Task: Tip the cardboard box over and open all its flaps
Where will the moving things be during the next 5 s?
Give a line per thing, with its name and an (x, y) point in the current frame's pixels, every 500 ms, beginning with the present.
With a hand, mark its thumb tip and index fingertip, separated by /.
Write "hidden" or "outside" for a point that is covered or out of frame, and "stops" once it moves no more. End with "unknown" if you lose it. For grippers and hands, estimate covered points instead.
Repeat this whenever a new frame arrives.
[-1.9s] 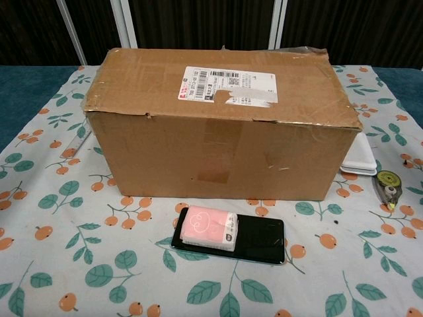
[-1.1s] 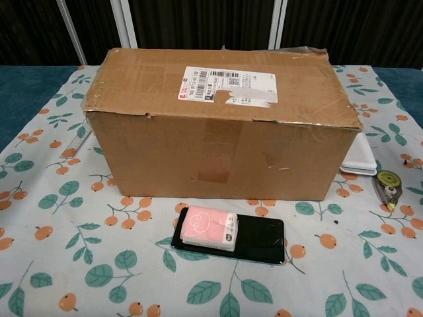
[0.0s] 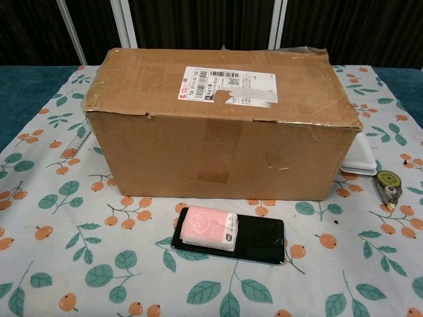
brown cardboard box: (221, 124) (221, 124) (221, 124) (221, 124) (221, 116) (221, 109) (222, 103) (222, 100) stops
right robot hand: outside (324, 32)/(305, 17) (304, 46)/(283, 36) (297, 56)/(281, 52) (290, 41)/(273, 35) (291, 22)/(275, 16) outside outside outside outside outside

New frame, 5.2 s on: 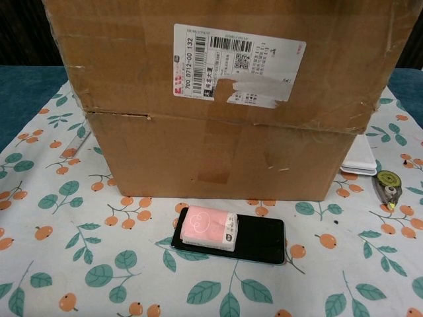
brown cardboard box: (225, 99) (219, 139) (220, 146) (220, 145) (220, 145) (220, 145) (220, 145) (220, 145) (220, 145) (220, 144) (220, 141)
left robot hand: outside outside outside outside outside outside (13, 58)/(17, 0) (100, 83)/(114, 0) (118, 96)/(157, 13) (126, 97)/(163, 21) (132, 80)/(163, 16)
right robot hand: outside (280, 9)/(252, 14) outside (383, 12)/(373, 0) outside outside outside outside outside outside outside

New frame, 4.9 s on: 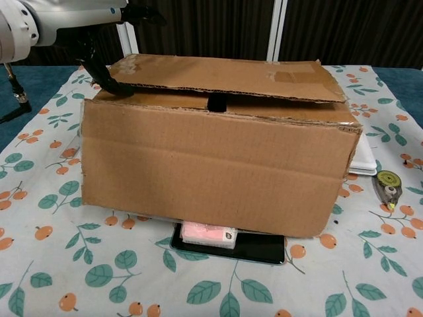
brown cardboard box: (220, 141) (219, 139) (219, 129) (219, 134) (219, 145) stops
left robot hand: (132, 92)/(165, 23) (134, 45)/(159, 0) (139, 1)/(159, 0) outside outside outside outside outside outside outside outside
right robot hand: outside outside outside outside outside outside outside outside (247, 9)/(231, 36) (212, 37)/(204, 60) (213, 56)/(217, 79)

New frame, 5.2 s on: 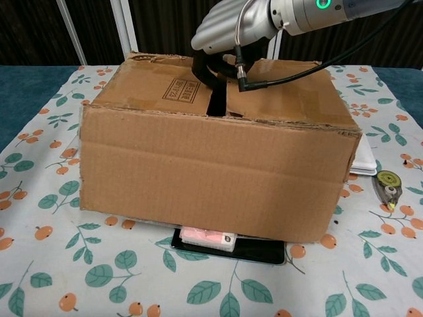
brown cardboard box: (219, 145) (219, 145) (219, 144) (222, 141) (231, 137) (242, 136) (243, 137) stops
right robot hand: (214, 65)/(223, 87) (224, 58)/(231, 78) (233, 45)/(239, 63) (248, 24)/(255, 45) (266, 10)/(273, 33) (283, 6)/(287, 31) (290, 5)/(293, 30) (293, 3)/(294, 29) (301, 1)/(300, 15) outside outside

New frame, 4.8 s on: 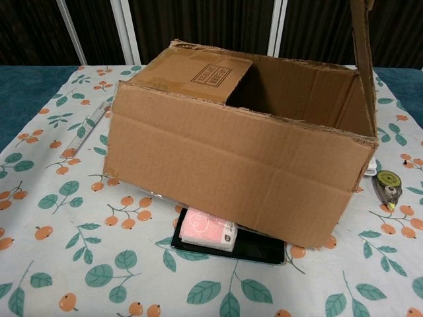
left robot hand: outside outside outside outside outside outside outside (149, 2)/(178, 7) (211, 22)/(239, 32) (251, 67)/(270, 79) (256, 77)/(248, 91)

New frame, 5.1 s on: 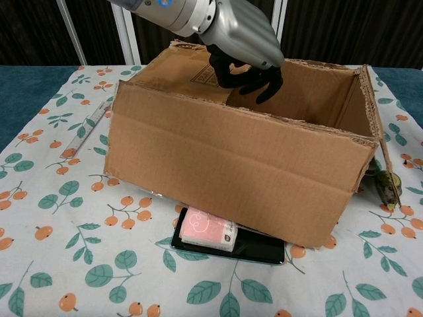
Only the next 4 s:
brown cardboard box: (247, 138) (237, 137) (231, 134) (229, 132) (227, 130) (225, 130) (226, 132) (229, 135) (229, 135)
left robot hand: (256, 77)/(241, 92) (243, 63)/(225, 77) (230, 26)/(215, 41) (210, 0)/(200, 9) outside outside outside outside outside

